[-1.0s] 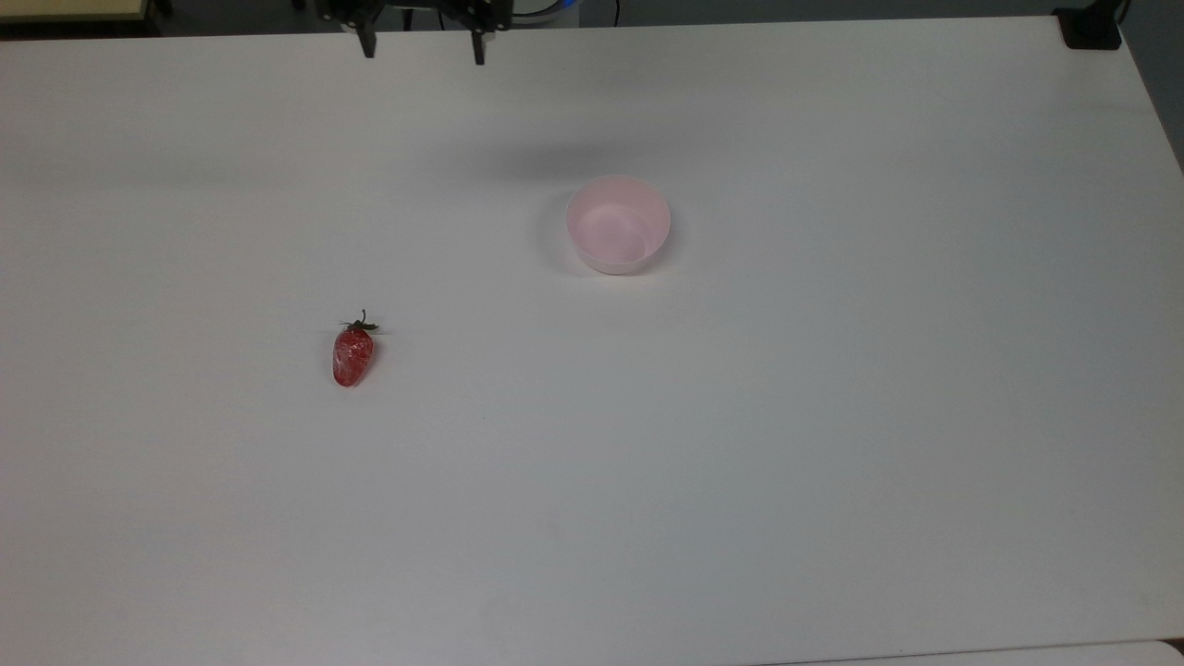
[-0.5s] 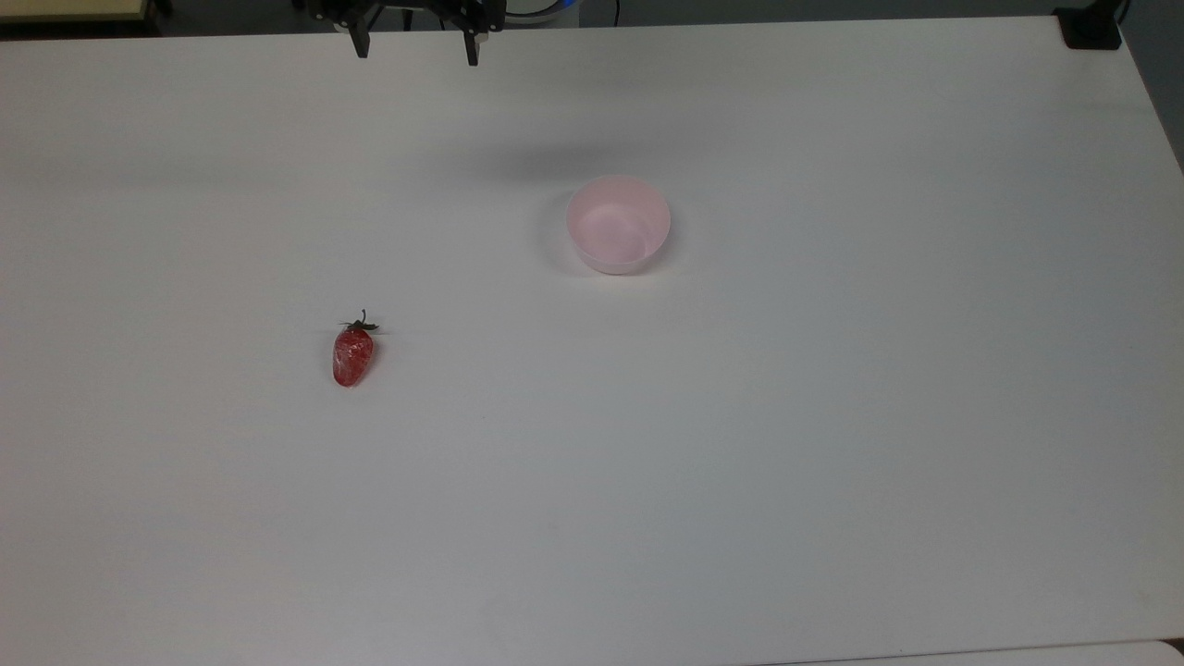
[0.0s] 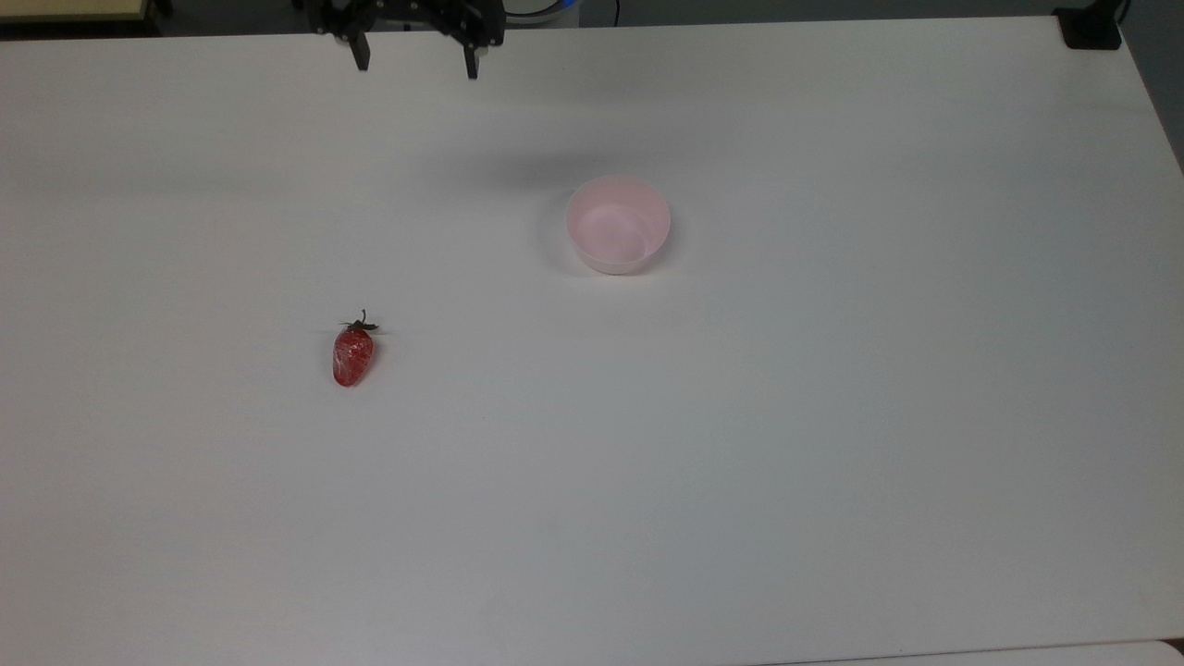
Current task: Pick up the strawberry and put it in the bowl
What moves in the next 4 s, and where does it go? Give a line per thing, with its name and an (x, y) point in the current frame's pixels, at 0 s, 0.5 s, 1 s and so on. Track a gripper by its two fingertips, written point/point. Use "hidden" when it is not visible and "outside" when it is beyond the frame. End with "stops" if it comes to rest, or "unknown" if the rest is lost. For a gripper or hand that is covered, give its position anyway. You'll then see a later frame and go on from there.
red strawberry: (353, 353) (353, 353) (353, 353) (353, 353) (352, 353) (339, 353) (426, 256) (607, 199) (618, 231)
gripper: (369, 66)/(467, 73) (324, 194)/(414, 208) (316, 290)/(399, 304) (312, 339)/(388, 359) (332, 356)/(372, 367) (327, 356)/(362, 366) (408, 247)/(448, 253) (604, 195)/(640, 196) (576, 190)/(654, 195)

